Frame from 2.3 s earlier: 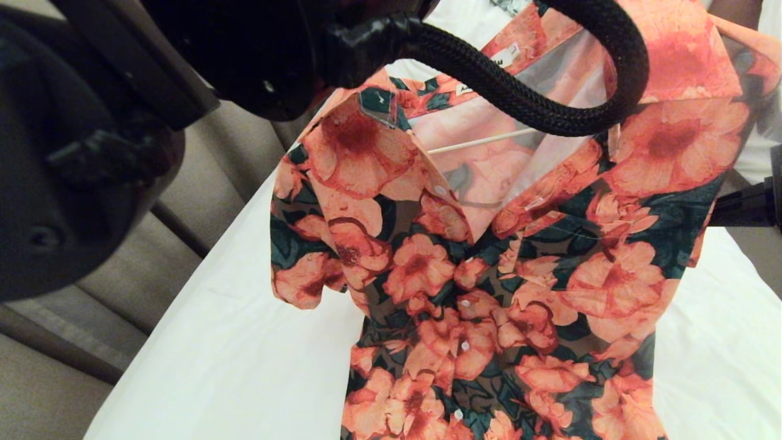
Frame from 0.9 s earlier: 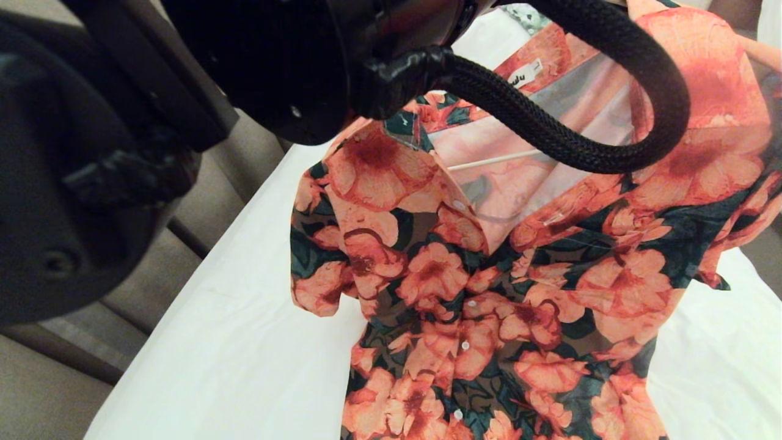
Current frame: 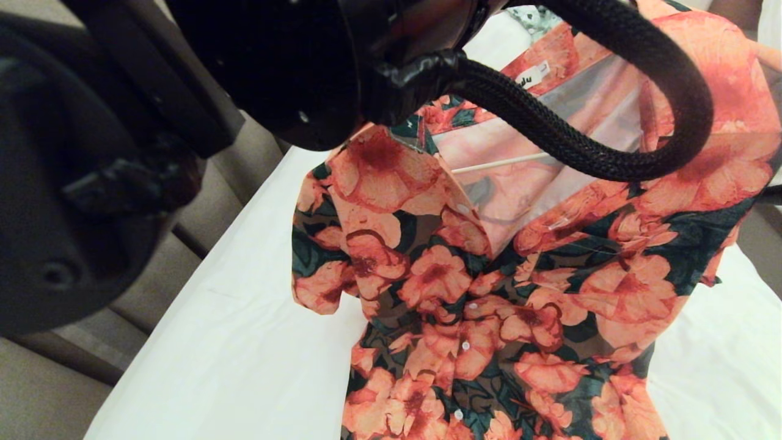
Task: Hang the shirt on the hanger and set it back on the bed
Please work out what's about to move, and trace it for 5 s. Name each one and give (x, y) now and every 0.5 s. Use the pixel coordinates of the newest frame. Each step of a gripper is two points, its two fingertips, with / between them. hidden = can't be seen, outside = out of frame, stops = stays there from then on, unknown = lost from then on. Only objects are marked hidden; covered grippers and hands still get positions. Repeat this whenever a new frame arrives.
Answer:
orange floral shirt: (525, 237) (527, 235) (528, 235) (526, 233) (524, 230) (523, 229) (524, 233) (520, 233) (491, 210) (461, 189) (403, 183)
cream wire hanger: (544, 106) (546, 103) (550, 103) (548, 96) (546, 89) (544, 84) (547, 90) (542, 87) (502, 47) (464, 10) hidden
robot's right gripper: (727, 187)/(731, 118) (718, 170)/(718, 169) (732, 169)/(732, 167) (750, 192)/(750, 190) (760, 207)/(760, 206) (762, 216)/(762, 215) (768, 217)/(772, 175) outside outside outside outside

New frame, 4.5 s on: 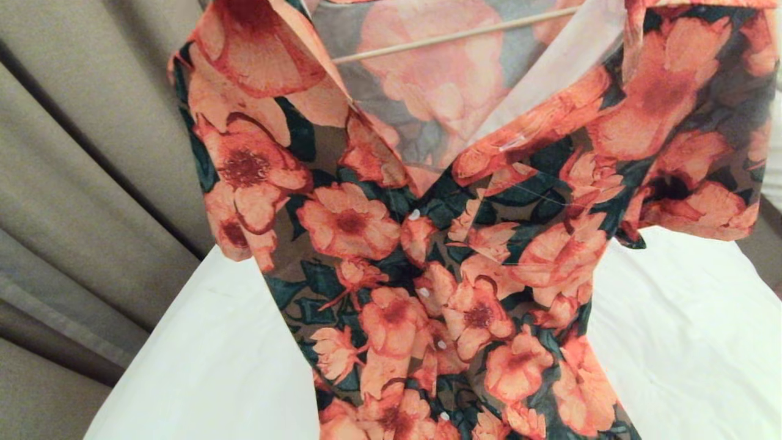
orange floral shirt: (464, 189) (407, 184) (394, 184) (383, 186) (404, 195) (433, 207) (447, 215) (441, 217) stops
cream wire hanger: (464, 10) hidden hidden hidden hidden hidden (466, 55) (457, 55) (452, 52) stops
robot's right gripper: outside outside outside outside outside outside (731, 51)/(749, 63) (647, 44)/(687, 63) (616, 29)/(658, 56) (534, 46)/(572, 57) (571, 40)/(573, 40)

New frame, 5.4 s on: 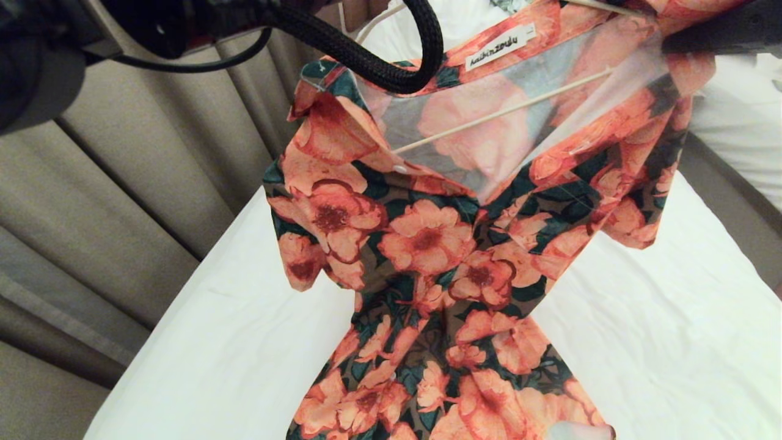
orange floral shirt: (459, 218) (464, 228) (468, 251) (477, 273) (466, 312) (450, 343) stops
cream wire hanger: (477, 61) (489, 59) (508, 69) (525, 90) (524, 117) (498, 174) (461, 259) (447, 298) (447, 310) (447, 318) (447, 318)
robot's left gripper: outside outside outside outside (457, 17)/(462, 16) (464, 59)/(468, 58) (451, 201)/(454, 201) (436, 240)/(456, 245) (419, 259)/(438, 262) (341, 243)/(342, 243) outside
robot's right gripper: (657, 38)/(659, 39) (692, 68)/(694, 69) (654, 124)/(678, 126) (674, 156)/(725, 151) (646, 166)/(681, 185) (673, 162)/(691, 175) (740, 160)/(741, 160) (741, 181)/(742, 182) (736, 222)/(737, 222) (770, 264)/(770, 264) outside

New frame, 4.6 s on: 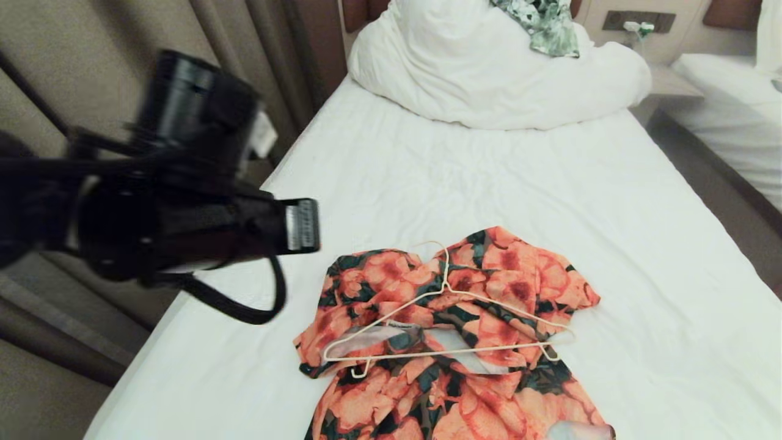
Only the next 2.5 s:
robot's left gripper: (296, 228)/(297, 228) outside outside outside outside outside

